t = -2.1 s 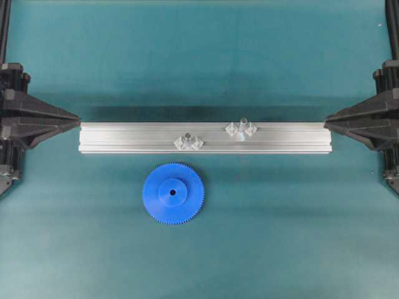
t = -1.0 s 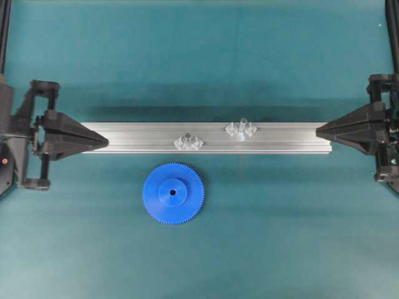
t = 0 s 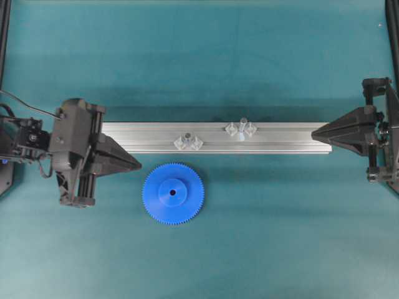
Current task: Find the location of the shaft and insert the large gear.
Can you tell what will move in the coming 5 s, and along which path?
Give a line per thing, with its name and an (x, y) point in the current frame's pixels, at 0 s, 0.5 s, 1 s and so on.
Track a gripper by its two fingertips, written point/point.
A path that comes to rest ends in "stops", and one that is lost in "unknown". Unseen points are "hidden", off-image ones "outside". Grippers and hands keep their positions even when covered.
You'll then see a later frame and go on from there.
left gripper: (142, 164)/(142, 168) (154, 173)/(154, 176) (163, 179)/(163, 182) (169, 184)/(169, 188) (170, 185)/(170, 189) (171, 186)/(171, 190) (173, 188)/(173, 191) (173, 187)/(173, 192) (173, 184)/(173, 196) (174, 178)/(172, 204) (174, 178)/(173, 207)

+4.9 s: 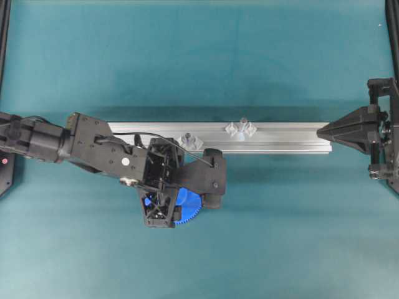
large blue gear: (173, 193) (173, 193) (173, 193) (173, 193) (173, 193) (172, 193) (175, 193) (185, 190) (195, 181) (202, 165) (213, 145)
left gripper: (175, 178)/(173, 207) (174, 178)/(172, 207) (174, 179)/(172, 207) (174, 179)/(172, 207) (174, 180)/(172, 206) (173, 180)/(171, 206) (176, 180)/(173, 206) (187, 176)/(184, 204) (196, 167)/(193, 195) (203, 150)/(201, 179) (215, 130)/(212, 160)

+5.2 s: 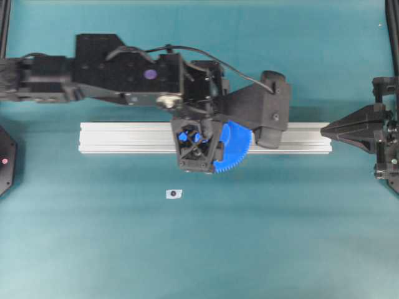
large blue gear: (218, 138) (227, 132) (236, 131) (242, 129) (244, 126) (244, 125) (244, 122) (244, 119) stops
left gripper: (219, 123)/(216, 153) (229, 116)/(226, 147) (238, 116)/(234, 146) (244, 114)/(239, 144) (246, 111)/(243, 141) (246, 110)/(243, 140) (246, 107)/(243, 136) (246, 104)/(243, 133) stops

